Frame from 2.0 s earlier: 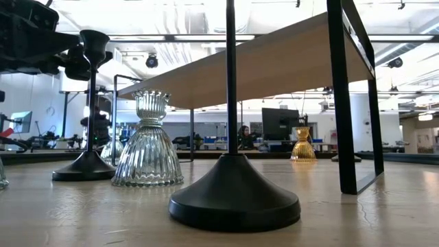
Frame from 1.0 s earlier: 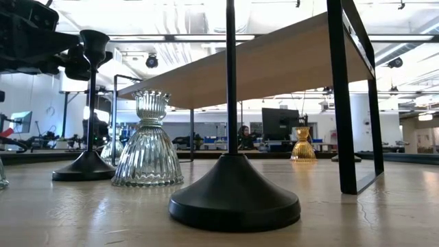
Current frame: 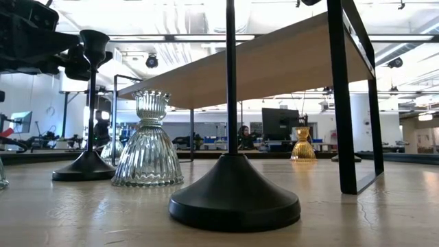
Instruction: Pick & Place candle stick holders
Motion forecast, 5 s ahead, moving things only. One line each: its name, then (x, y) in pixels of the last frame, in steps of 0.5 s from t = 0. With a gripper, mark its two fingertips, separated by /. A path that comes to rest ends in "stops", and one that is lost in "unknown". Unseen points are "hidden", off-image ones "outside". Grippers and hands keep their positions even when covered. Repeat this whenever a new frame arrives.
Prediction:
tall black metal candlestick holder: (234, 118) (234, 118) (278, 115) (264, 61) (219, 15) (222, 26) (229, 30) (231, 31) stops
robot's right gripper: outside outside outside outside outside outside (232, 8)/(232, 8) (232, 7)/(233, 8) (229, 12)/(230, 12) stops

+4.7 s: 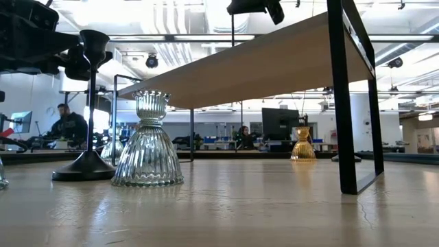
robot's right gripper: (228, 11)/(228, 11) (227, 9)/(228, 11) (226, 5)/(231, 14) (280, 3)/(285, 15) (333, 54)/(341, 58) (341, 84)/(351, 86) (343, 99)/(358, 100) (343, 107)/(354, 107) (335, 112)/(348, 111) (336, 115)/(349, 115) (339, 119)/(349, 119)

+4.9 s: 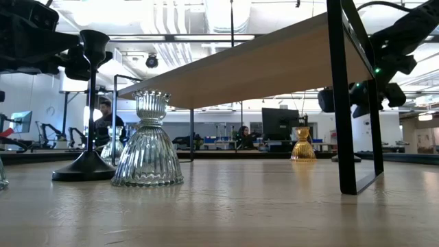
black metal candlestick holder: (345, 125) hidden hidden hidden (293, 15) (271, 19) (269, 25) (263, 27) (262, 27) stops
robot's right gripper: (337, 119)/(349, 119) (344, 119)/(344, 119) (326, 78)/(326, 78) outside outside (258, 6)/(258, 6) (258, 17)/(259, 17) (251, 25)/(251, 25) (250, 26)/(250, 26) (250, 30)/(250, 30) (247, 30)/(247, 31)

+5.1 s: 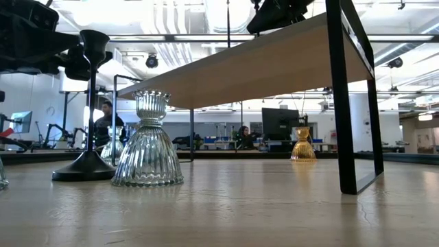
robot's left gripper: (111, 60)/(83, 48) (111, 60)/(83, 48) (111, 60)/(83, 48) (111, 60)/(83, 48) (111, 60)/(83, 48) (111, 60)/(83, 48) (111, 60)/(83, 48) (111, 58)/(83, 45) (104, 10)/outside outside outside
robot's right gripper: (247, 32)/(247, 32) (248, 37)/(250, 40) (247, 29)/(252, 37) (258, 24)/(264, 34) (336, 35)/(338, 41) (354, 26)/(354, 26) (375, 35)/(375, 35) (372, 37)/(372, 37) (369, 40)/(369, 40) stops

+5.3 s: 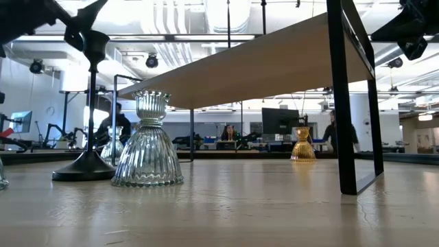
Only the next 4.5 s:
robot's left gripper: (111, 7)/outside (107, 31)/(81, 5) (97, 66)/(71, 50) (100, 80)/(75, 69) (96, 76)/(69, 64) (92, 74)/(59, 61) (103, 81)/(76, 70) (110, 87)/(83, 77) (113, 93)/(87, 84) (120, 97)/(96, 89)

